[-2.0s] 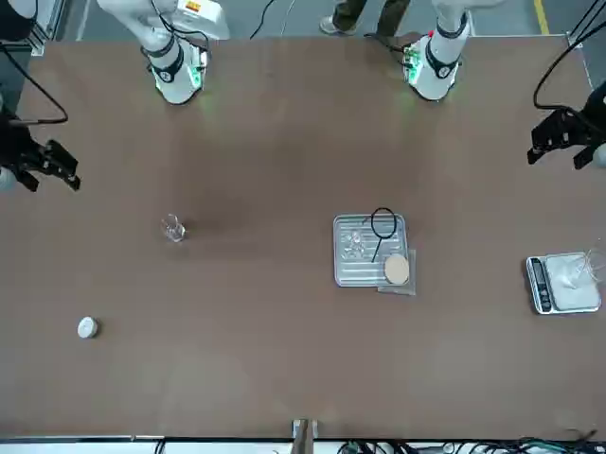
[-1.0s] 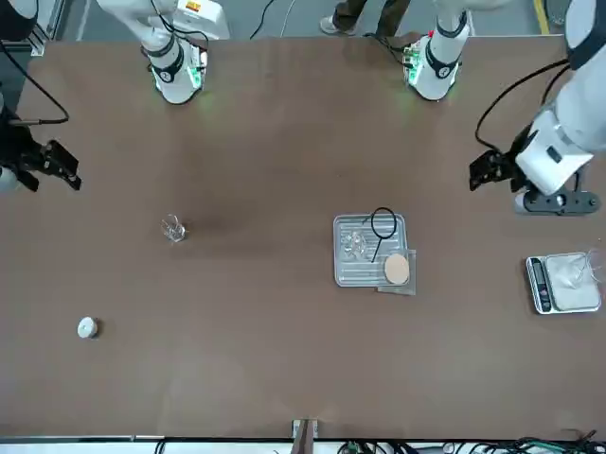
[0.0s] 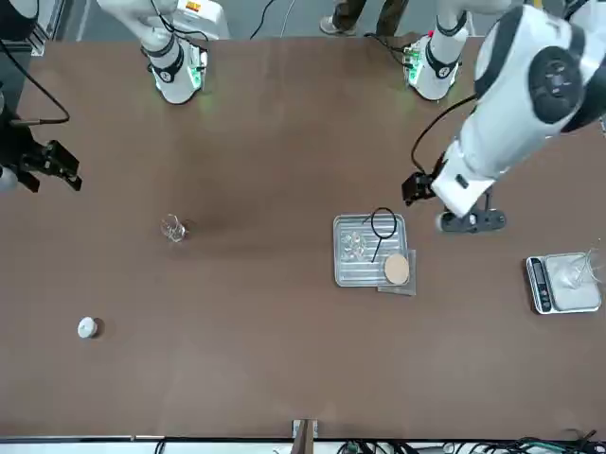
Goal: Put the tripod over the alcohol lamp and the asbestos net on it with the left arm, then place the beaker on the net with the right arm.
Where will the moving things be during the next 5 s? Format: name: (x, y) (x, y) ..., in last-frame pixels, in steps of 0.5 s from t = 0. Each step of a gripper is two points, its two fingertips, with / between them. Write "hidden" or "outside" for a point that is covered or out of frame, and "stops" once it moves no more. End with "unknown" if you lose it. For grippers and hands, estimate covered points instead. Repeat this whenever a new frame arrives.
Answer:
right gripper: (407, 204)/(445, 208) (375, 220)/(409, 223) (342, 236)/(373, 238) (337, 240)/(369, 242) (338, 240)/(367, 242) (340, 241)/(367, 242) (343, 242)/(364, 243) (346, 242)/(363, 243) stops

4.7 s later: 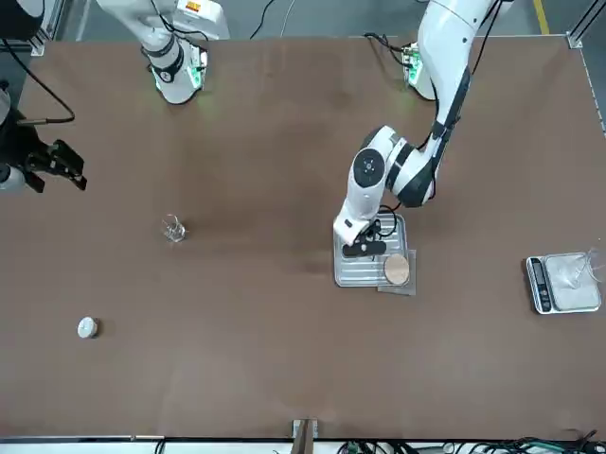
glass alcohol lamp: (354, 245) (349, 242) (338, 237) (305, 225) (289, 221) (285, 223) stops
left gripper: (84, 189)/(42, 192) (85, 189)/(42, 192) (86, 189)/(43, 192) (87, 188)/(45, 192) (88, 189)/(46, 192) (89, 190)/(46, 193) (90, 192)/(48, 194) (93, 196)/(51, 198) (97, 201)/(55, 204) (106, 217)/(65, 222) (116, 242)/(77, 253)
right gripper: (347, 242)/(363, 243) (342, 239)/(357, 240) (330, 234)/(346, 236) (297, 221)/(313, 223) (281, 216)/(297, 218) (277, 218)/(292, 220) (280, 220)/(298, 222) (295, 225)/(320, 226) (317, 228)/(346, 228) (363, 224)/(385, 225) (382, 215)/(396, 219)

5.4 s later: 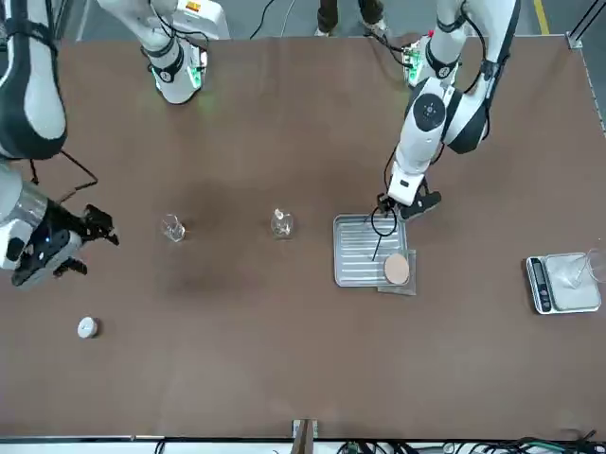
black wire tripod: (382, 229) (382, 227) (382, 224) (378, 221) (364, 224) (330, 221) (304, 211) (291, 204) (284, 210) (282, 213) (282, 215)
left gripper: (118, 244)/(85, 272) (121, 246)/(102, 286) (125, 235)/(112, 277) (130, 220)/(122, 261) (138, 203)/(133, 240) (144, 197)/(138, 234) (152, 200)/(146, 235) (160, 204)/(153, 238) (158, 208)/(150, 242) (160, 211)/(151, 244) (163, 212)/(154, 245)
right gripper: (383, 212)/(395, 217) (386, 211)/(392, 215) (387, 210)/(392, 214) (384, 209)/(389, 213) (370, 211)/(375, 214) (334, 209)/(339, 213) (306, 201)/(311, 205) (293, 194)/(297, 198) (287, 202)/(291, 206) (285, 206)/(290, 209) (284, 208)/(289, 212)

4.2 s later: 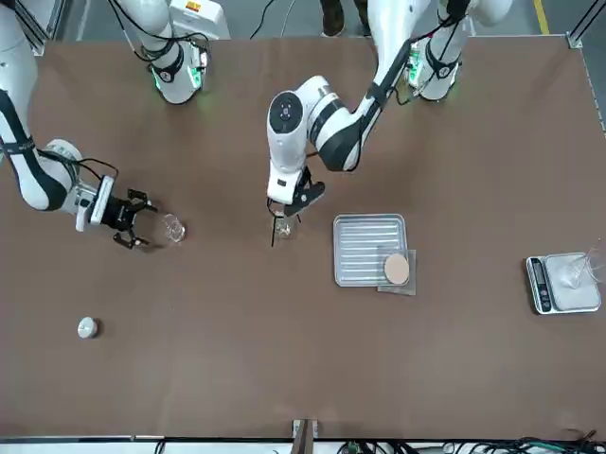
left gripper: (158, 210)/(149, 244) (161, 211)/(152, 245) (164, 213)/(155, 245) (167, 213)/(159, 246) (170, 211)/(163, 245) (173, 210)/(166, 245) (175, 210)/(169, 244) (178, 210)/(171, 243) (180, 213)/(175, 240) (180, 216)/(176, 238) (178, 218)/(174, 240)
right gripper: (285, 204)/(290, 208) (285, 207)/(289, 210) (284, 209)/(289, 213) (284, 211)/(289, 215) (284, 212)/(289, 216) (284, 213)/(289, 217) (284, 214)/(289, 218) (281, 212)/(291, 218) (286, 209)/(300, 216) (323, 232)/(337, 240) (384, 260)/(393, 269)

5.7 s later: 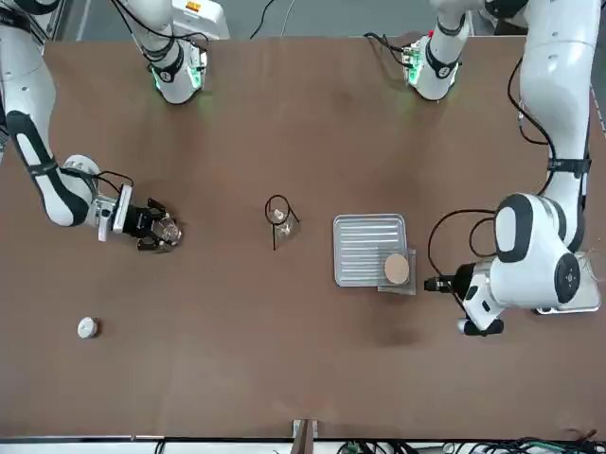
square asbestos net: (397, 270) (397, 270) (397, 270) (397, 270) (397, 270) (397, 270) (397, 270) (397, 269) (398, 267) (381, 259) (334, 241)
right gripper: (424, 283)/(426, 288) (425, 282)/(427, 288) (420, 283)/(421, 289) (413, 281)/(414, 289) (411, 283)/(412, 289) (409, 286)/(410, 290) (408, 288)/(409, 291) (410, 287)/(411, 290) (411, 285)/(412, 288) (397, 279)/(398, 282) (347, 263)/(348, 266)

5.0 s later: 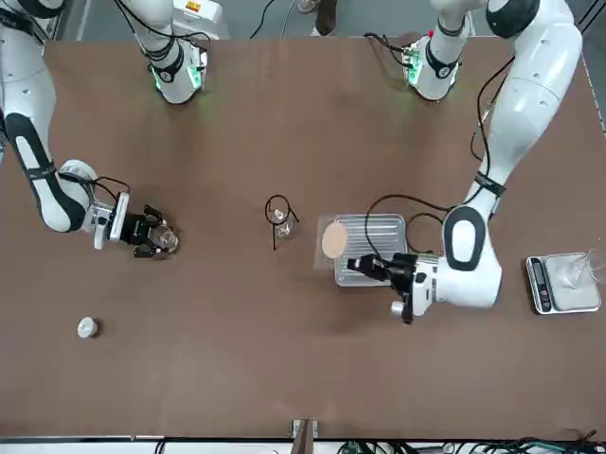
square asbestos net: (334, 241) (294, 221) (277, 209) stops
small glass beaker: (166, 238) (166, 238) (166, 238) (166, 238) (166, 238) (166, 239) (166, 239) (166, 239) (166, 239) (172, 242) (180, 245)
left gripper: (172, 228)/(168, 251) (172, 228)/(168, 251) (172, 228)/(168, 251) (172, 228)/(168, 251) (172, 228)/(168, 251) (173, 229)/(168, 251) (173, 229)/(169, 252) (173, 229)/(169, 252) (173, 229)/(169, 252) (179, 231)/(175, 254) (186, 233)/(183, 257)
right gripper: (347, 263)/(348, 266) (306, 241)/(307, 244) (288, 227)/(289, 230) (287, 221)/(288, 224) (289, 221)/(290, 223) (291, 222)/(292, 225) (290, 221)/(291, 225) (290, 220)/(291, 226) (292, 221)/(293, 228) (325, 230)/(325, 237) (365, 240)/(365, 248)

